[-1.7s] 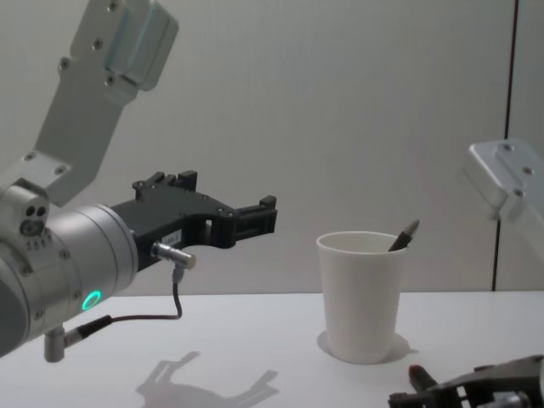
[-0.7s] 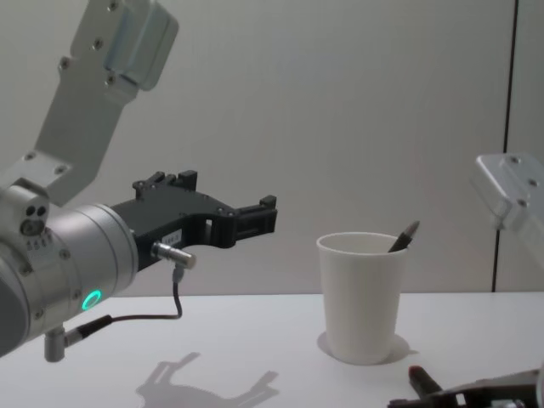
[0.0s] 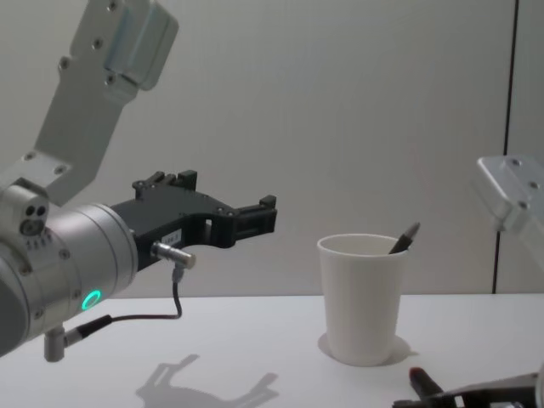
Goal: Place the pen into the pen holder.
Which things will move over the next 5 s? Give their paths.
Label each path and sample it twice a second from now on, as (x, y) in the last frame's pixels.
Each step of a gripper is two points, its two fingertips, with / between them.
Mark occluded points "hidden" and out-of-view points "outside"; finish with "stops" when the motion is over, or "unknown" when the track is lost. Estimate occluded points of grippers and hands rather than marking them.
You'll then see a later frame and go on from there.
black marker with red ends: (447, 405) (447, 405) (447, 405) (447, 405) (448, 406) (450, 406) (452, 406) (455, 402) (453, 346) (450, 271) (470, 160)
right gripper: (400, 406)/(488, 396) (405, 406)/(485, 398) (412, 406)/(480, 400) (420, 406)/(473, 402) (427, 406)/(466, 403) (431, 406)/(460, 402) (434, 406)/(455, 401) (431, 397)/(451, 391) (423, 331)/(444, 324) (414, 245)/(435, 240) (438, 132)/(461, 128)

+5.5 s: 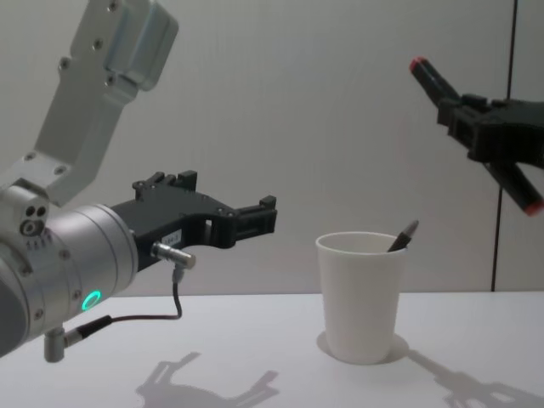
black marker with red ends: (476, 136) (439, 141) (407, 154) (381, 167) (362, 174) (346, 180) (337, 182) hidden hidden (373, 275) (373, 275)
right gripper: (445, 114)/(468, 109) (412, 123)/(434, 116) (381, 139)/(401, 131) (356, 153)/(375, 144) (339, 160)/(358, 152) (324, 166)/(343, 158) (310, 170)/(334, 160) (294, 176)/(338, 158) (290, 171)/(353, 148) (303, 151)/(376, 130) (340, 158)/(413, 139)

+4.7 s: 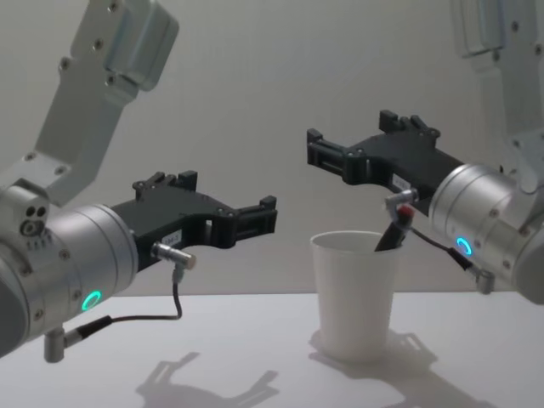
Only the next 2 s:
right gripper: (313, 145)/(386, 125) (358, 167)/(432, 149) (422, 198)/(500, 184) (458, 221)/(531, 205) (472, 229)/(542, 214)

